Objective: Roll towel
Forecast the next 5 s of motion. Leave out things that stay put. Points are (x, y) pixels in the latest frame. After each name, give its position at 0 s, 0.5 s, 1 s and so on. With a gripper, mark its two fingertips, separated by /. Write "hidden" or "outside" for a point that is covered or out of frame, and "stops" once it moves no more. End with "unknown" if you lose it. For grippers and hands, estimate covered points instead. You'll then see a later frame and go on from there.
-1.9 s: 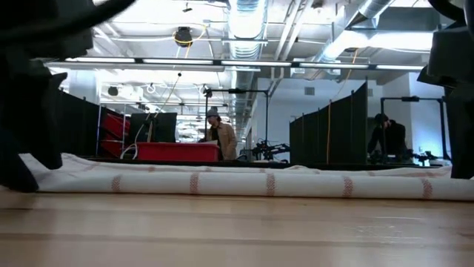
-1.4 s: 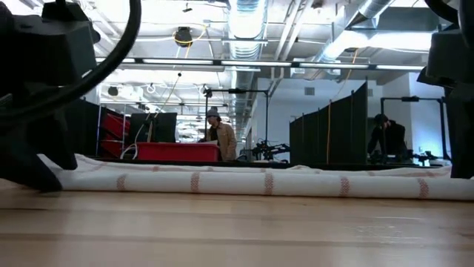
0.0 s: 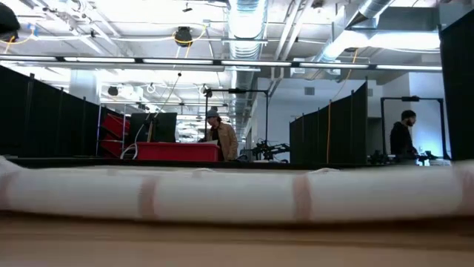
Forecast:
white towel with red checks: (244, 193) (244, 130) (247, 127) (248, 146) (248, 173) (248, 182) (248, 179) (248, 182) (247, 182) (245, 180) (244, 179)
left gripper: outside outside outside (47, 102)/(54, 96) (45, 148)/(52, 144) (27, 149)/(40, 146) (14, 104)/(47, 103) (8, 159)/(41, 154) outside outside outside
right gripper: outside outside outside (472, 105)/(467, 101) (469, 159)/(460, 155) (473, 161)/(463, 156) (473, 121)/(465, 119) (473, 164)/(466, 157) outside outside outside

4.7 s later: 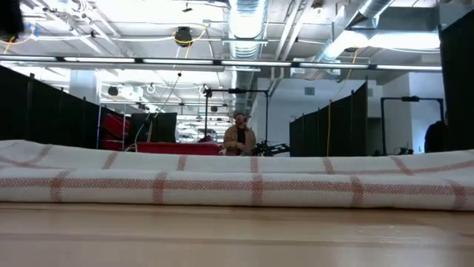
white towel with red checks: (244, 179) (244, 179) (244, 179) (244, 179) (244, 179) (244, 179) (244, 179) (244, 181) (244, 192) (239, 144) (237, 124)

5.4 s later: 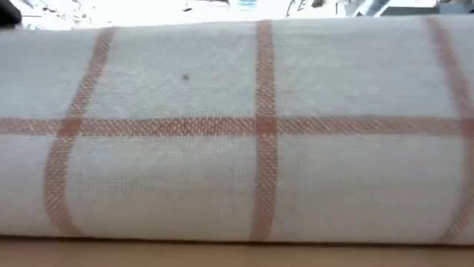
white towel with red checks: (237, 131) (237, 174) (243, 181) (238, 179) (237, 176) (237, 179) (237, 184) (237, 186) (237, 194) (244, 185) (242, 186)
left gripper: outside (0, 137)/(0, 135) (6, 156)/(15, 152) (6, 155)/(19, 152) (40, 87)/(58, 92) (55, 98)/(73, 102) (63, 134)/(80, 133) (53, 159)/(70, 156) (47, 165)/(65, 162) (61, 37)/(89, 35) (56, 115)/(77, 113)
right gripper: outside (473, 159)/(473, 156) (473, 179)/(463, 174) (468, 179)/(456, 174) (473, 145)/(455, 143) (462, 151)/(444, 148) (446, 167)/(430, 165) (435, 178)/(420, 175) (437, 180)/(421, 177) (437, 74)/(412, 70) (444, 140)/(422, 137)

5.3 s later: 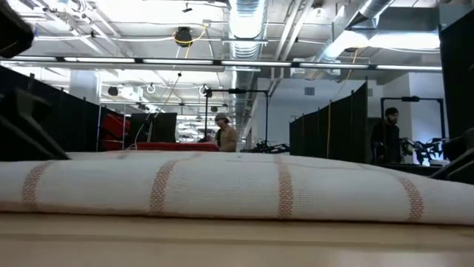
white towel with red checks: (241, 186) (241, 183) (242, 182) (249, 178) (254, 174) (259, 172) (251, 171) (233, 171) (228, 171) stops
left gripper: (53, 162)/(70, 159) (59, 74)/(80, 73) outside (107, 173)/(120, 167) (131, 181)/(139, 174) (147, 175)/(154, 169) (163, 160)/(169, 155) (177, 112)/(183, 105) (181, 55)/(185, 48) (184, 64)/(188, 58) (205, 108)/(209, 103)
right gripper: (448, 179)/(429, 178) (453, 95)/(431, 90) outside (438, 197)/(423, 190) (378, 186)/(366, 181) (357, 180)/(351, 176) (365, 182)/(356, 179) (362, 153)/(350, 150) (318, 71)/(313, 65) (284, 24)/(280, 18) (284, 40)/(281, 33)

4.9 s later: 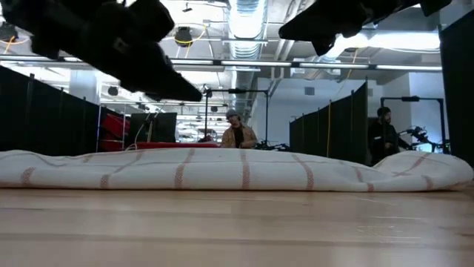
white towel with red checks: (228, 171) (228, 172) (224, 172) (218, 171) (214, 171) (209, 171) stops
left gripper: (198, 100)/(201, 95) (233, 140)/(237, 137) (244, 150)/(248, 146) (228, 139)/(232, 134) (205, 127)/(209, 123) (182, 116)/(186, 112) (156, 82)/(160, 77) (132, 76)/(136, 72) (124, 73)/(128, 68) (119, 89)/(123, 84) (111, 80)/(114, 76)
right gripper: (282, 38)/(279, 31) (290, 47)/(287, 41) (296, 54)/(292, 49) (298, 57)/(294, 52) (299, 58)/(295, 53) (300, 59)/(296, 54) (306, 45)/(302, 40) (322, 20)/(319, 15) (366, 30)/(362, 25) (377, 53)/(374, 47) (377, 66)/(374, 61)

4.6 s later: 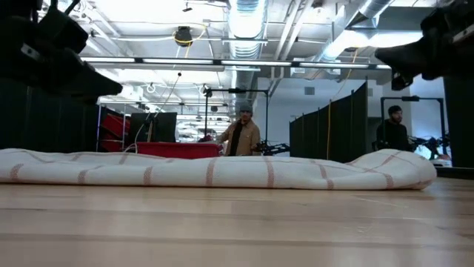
left gripper: (118, 93)/(121, 88) (109, 77)/(112, 73) (123, 76)/(126, 72) (124, 75)/(127, 70) (123, 67)/(126, 63) stops
right gripper: (378, 57)/(375, 52) (377, 68)/(374, 63) (374, 70)/(371, 65) stops

